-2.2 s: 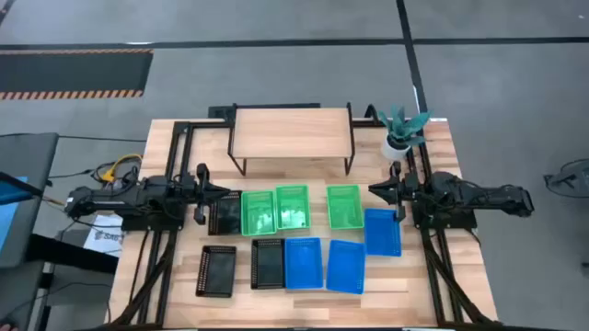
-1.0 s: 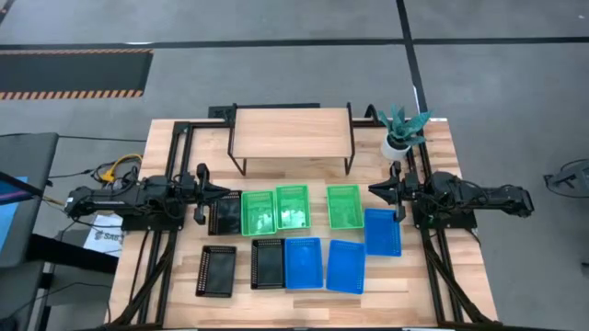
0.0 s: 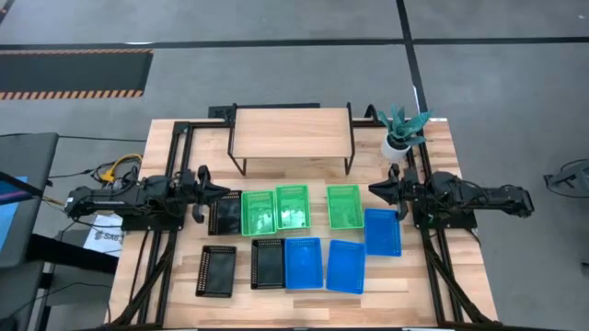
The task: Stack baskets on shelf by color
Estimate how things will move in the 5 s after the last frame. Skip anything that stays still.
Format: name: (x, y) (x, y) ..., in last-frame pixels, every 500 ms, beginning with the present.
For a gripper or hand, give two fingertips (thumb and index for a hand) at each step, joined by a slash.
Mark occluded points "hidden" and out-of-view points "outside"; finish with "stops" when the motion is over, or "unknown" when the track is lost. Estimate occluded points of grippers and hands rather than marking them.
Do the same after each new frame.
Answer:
blue plastic basket: (382, 232) (382, 232) (382, 232) (382, 232) (382, 232) (382, 232) (382, 231) (381, 229) (372, 212) (354, 177) (332, 130)
robot's left gripper: (231, 191)/(231, 191) (230, 183)/(230, 183) (228, 178)/(228, 180) (228, 177)/(228, 184) (230, 180)/(230, 188) stops
robot's right gripper: (368, 188)/(368, 185) (369, 187)/(368, 184) (375, 178)/(374, 170) (364, 188)/(367, 177) (378, 215)/(382, 203) (378, 212)/(381, 201) (380, 211)/(382, 204) (388, 206)/(388, 206) (386, 193)/(386, 193) (350, 145)/(350, 145) (336, 103)/(336, 103)

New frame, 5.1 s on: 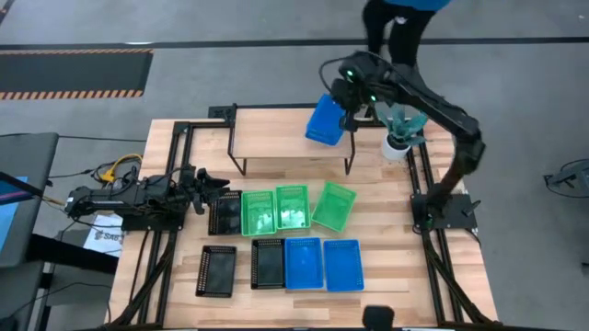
green plastic basket: (334, 206) (334, 206) (334, 206) (334, 206) (334, 206) (334, 206) (334, 206) (334, 203) (333, 199) (320, 167) (297, 125)
human hand: outside outside (370, 318)/(370, 296) (361, 328)/(372, 311) outside outside outside outside outside outside outside
robot's right gripper: (338, 103)/(338, 103) (335, 105)/(335, 104) (332, 107)/(332, 103) (327, 113)/(329, 102) (340, 154)/(345, 144) (358, 194)/(364, 184) (345, 192)/(352, 182) (347, 195)/(350, 190) (348, 188)/(349, 188) (333, 155)/(333, 154) (308, 102)/(308, 101)

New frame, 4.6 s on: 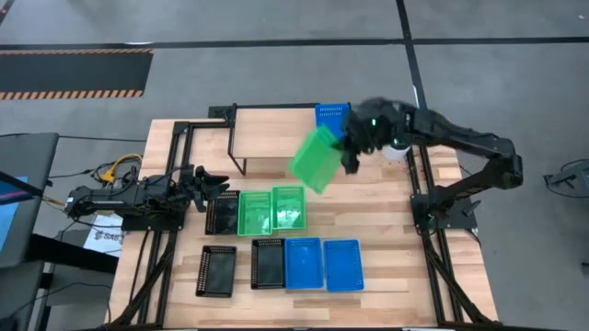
green plastic basket: (317, 159) (292, 117) (294, 122) (295, 125) (296, 127) stops
human hand: outside outside outside (341, 320)/(346, 303) (336, 317)/(335, 294) (335, 315)/(333, 291) outside outside outside outside outside
robot's right gripper: (328, 141)/(329, 141) (302, 99)/(302, 99) (296, 109)/(296, 108) (300, 110)/(300, 108) (301, 109)/(301, 106) (298, 103)/(300, 92) (310, 158)/(310, 146) (289, 250)/(286, 237) (273, 292)/(269, 276) (268, 300)/(265, 284) (270, 290)/(269, 276)

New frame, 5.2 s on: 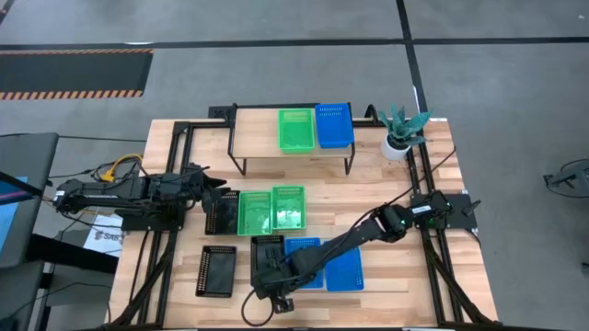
black plastic basket: (268, 260) (263, 259) (259, 227) (252, 149) (255, 118) (258, 120) (259, 126) stops
robot's left gripper: (228, 182)/(231, 188) (228, 181)/(231, 188) (228, 181)/(231, 188) (222, 172)/(225, 180) (202, 160)/(205, 168) (196, 156)/(200, 165) stops
robot's right gripper: (270, 288)/(269, 279) (271, 285)/(270, 284) (268, 244)/(268, 243) (255, 167)/(255, 166) (256, 139)/(256, 138) (257, 140)/(257, 139) (260, 145)/(261, 140) (248, 162)/(250, 148) (222, 219)/(222, 206) (220, 231)/(219, 218) (223, 238)/(223, 226)

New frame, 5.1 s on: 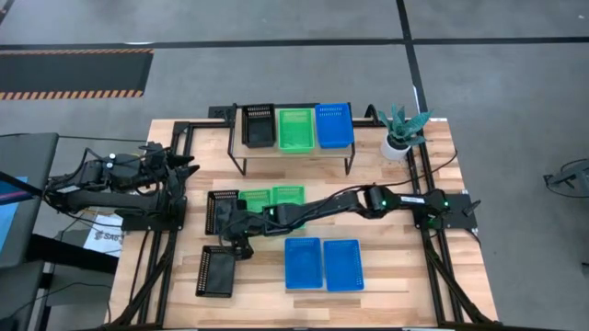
black plastic basket: (223, 212) (223, 212) (223, 212) (223, 212) (223, 212) (223, 212) (225, 210) (220, 215) (225, 203) (234, 178) (246, 145)
robot's right gripper: (223, 239)/(222, 226) (225, 235)/(225, 223) (225, 235)/(225, 224) (226, 236)/(226, 224) (228, 237)/(227, 225) (232, 237)/(231, 226) (235, 234)/(235, 228) (233, 236)/(233, 235) (233, 227)/(233, 227) (260, 188)/(260, 188) (270, 140)/(270, 140)

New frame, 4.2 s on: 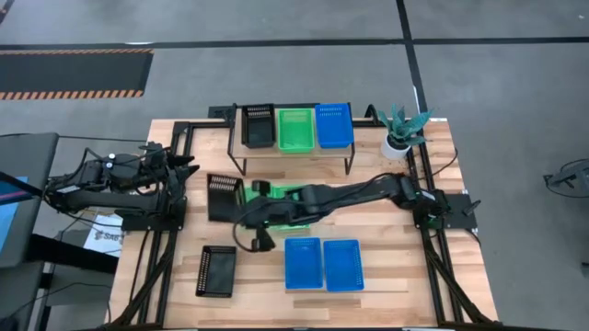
black plastic basket: (226, 199) (239, 165) (251, 131) (257, 114) (257, 114) (258, 116) (258, 118) (259, 123) stops
robot's right gripper: (241, 218)/(241, 218) (263, 167)/(263, 167) (273, 134)/(273, 134) (270, 134)/(270, 134) (270, 136)/(270, 134) (270, 136)/(270, 133) (270, 136)/(270, 134) (271, 137)/(271, 130) (265, 142)/(266, 131) (257, 196)/(257, 185) (233, 269)/(231, 257)

